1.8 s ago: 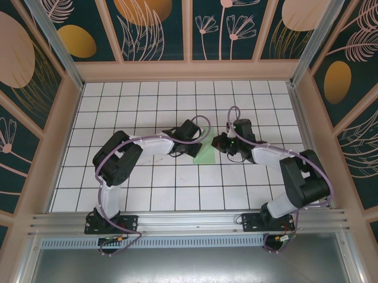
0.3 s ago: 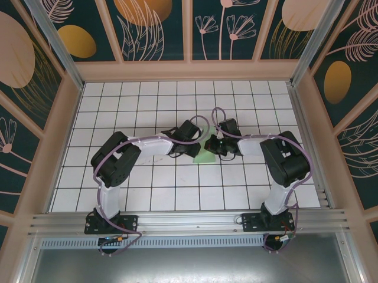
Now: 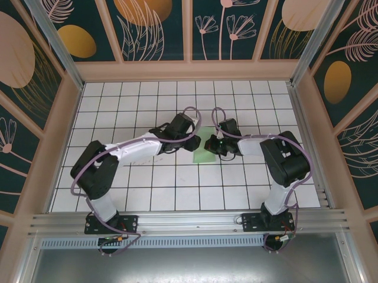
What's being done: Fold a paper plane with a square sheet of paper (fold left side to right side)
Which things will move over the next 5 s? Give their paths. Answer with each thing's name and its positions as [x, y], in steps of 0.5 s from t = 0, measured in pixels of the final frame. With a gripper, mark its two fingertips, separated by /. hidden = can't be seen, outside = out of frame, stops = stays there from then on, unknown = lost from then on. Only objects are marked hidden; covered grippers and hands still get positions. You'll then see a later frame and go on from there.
robot's left gripper: [191, 139]/[197, 142] [202, 155]/[206, 157] [199, 160]/[203, 161] [198, 160]/[201, 161] [196, 163]/[198, 163] [192, 162]/[193, 163] [196, 157]/[197, 157] stops
robot's right gripper: [206, 147]/[206, 148] [205, 148]/[206, 148] [205, 148]/[206, 148] [205, 148]/[206, 148] [205, 148]/[206, 148] [205, 148]/[206, 148] [205, 148]/[206, 148] [209, 148]/[209, 148] [201, 154]/[202, 154] stops

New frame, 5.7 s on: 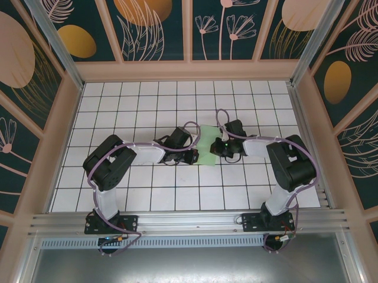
robot's left gripper: [196, 158]/[196, 158] [196, 158]/[196, 158] [196, 158]/[197, 158] [197, 156]/[198, 156] [205, 154]/[206, 155] [204, 155]/[204, 156] [198, 159]/[199, 159] [190, 160]/[191, 160] [187, 147]/[197, 149] [197, 143]/[204, 144] [199, 145]/[199, 145]
robot's right gripper: [212, 151]/[212, 151] [221, 147]/[221, 147] [210, 147]/[210, 147] [210, 149]/[210, 149] [210, 149]/[210, 149] [210, 149]/[210, 149] [210, 149]/[210, 149] [210, 149]/[211, 149] [226, 127]/[235, 131] [224, 133]/[234, 138] [223, 138]/[233, 144]

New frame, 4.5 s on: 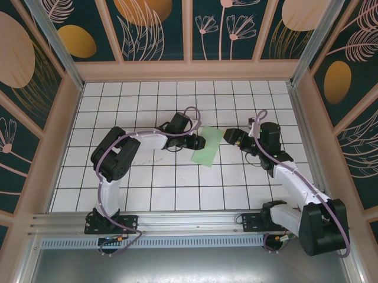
light green paper sheet: [207, 146] [207, 147] [204, 146] [203, 146] [203, 146] [202, 145] [205, 131] [204, 109] [190, 104] [191, 108] [190, 113]
robot's left gripper: [197, 143]/[204, 144] [199, 145]/[200, 145] [196, 141]/[196, 141] [195, 141]/[196, 142] [195, 142]/[196, 142] [193, 141]/[197, 142] [172, 126]/[188, 127] [178, 113]/[184, 117] [187, 116]/[188, 124] [187, 118]/[188, 121] [188, 121]/[188, 121]
robot's right gripper: [224, 133]/[234, 138] [223, 138]/[233, 144] [212, 145]/[220, 150] [205, 144]/[212, 149] [204, 143]/[209, 148] [204, 143]/[206, 144] [212, 132]/[212, 132] [212, 106]/[212, 106] [201, 109]/[201, 109] [200, 111]/[200, 111] [207, 112]/[211, 108]

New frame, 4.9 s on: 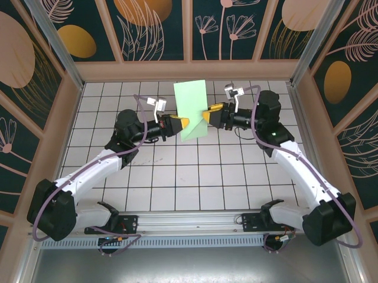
light green paper sheet: [192, 110] [184, 124] [180, 145] [187, 148] [196, 147] [199, 146] [199, 146] [198, 146] stops
robot's left gripper: [188, 120]/[188, 120] [182, 131]/[183, 131] [174, 150]/[174, 151] [187, 150]/[188, 150] [198, 151]/[204, 154] [194, 139]/[206, 139] [167, 141]/[182, 138] [158, 138]/[174, 135] [160, 143]/[175, 140] [173, 150]/[184, 146] [179, 152]/[188, 148]
robot's right gripper: [203, 114]/[205, 111] [252, 112]/[267, 117] [259, 118]/[275, 125] [257, 119]/[273, 126] [256, 122]/[271, 129] [236, 133]/[250, 140] [206, 132]/[223, 138] [193, 129]/[210, 134] [193, 128]/[206, 130] [201, 130]/[202, 130] [202, 132]/[203, 132]

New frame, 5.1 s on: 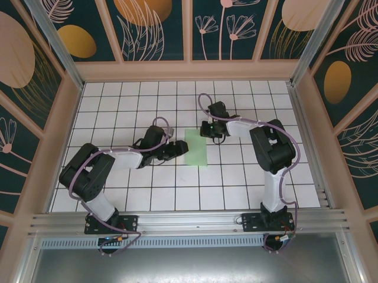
robot's left gripper: [180, 152]/[188, 149] [184, 154]/[192, 150] [187, 155]/[194, 152] [184, 154]/[193, 150] [188, 154]/[195, 151] [192, 153]/[192, 152] [192, 151]/[193, 151] [192, 151]/[193, 151] [193, 150]/[193, 150] [192, 149]/[193, 149] [182, 133]/[185, 132]
robot's right gripper: [202, 133]/[203, 133] [202, 133]/[203, 134] [202, 133]/[203, 134] [202, 133]/[203, 134] [202, 133]/[203, 133] [202, 133]/[203, 133] [203, 126]/[212, 126] [194, 163]/[207, 154] [192, 170]/[203, 159] [199, 161]/[199, 161] [196, 161]/[196, 161]

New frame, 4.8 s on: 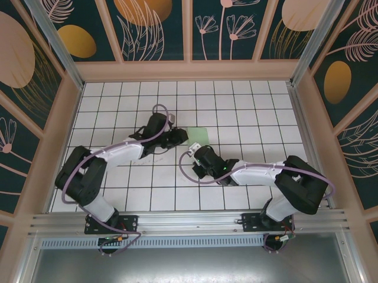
robot's left gripper: [184, 139]/[188, 137] [194, 128]/[196, 128] [201, 137]/[203, 137] [201, 138]/[202, 138] [201, 138]/[202, 138] [201, 138]/[202, 138] [201, 138]/[202, 138] [198, 135]/[203, 134] [185, 128]/[187, 128] [197, 144]/[198, 143] [194, 149]/[196, 149]
robot's right gripper: [197, 161]/[197, 161] [195, 161]/[195, 160] [196, 159]/[196, 159] [201, 153]/[201, 153] [204, 152]/[205, 152] stops

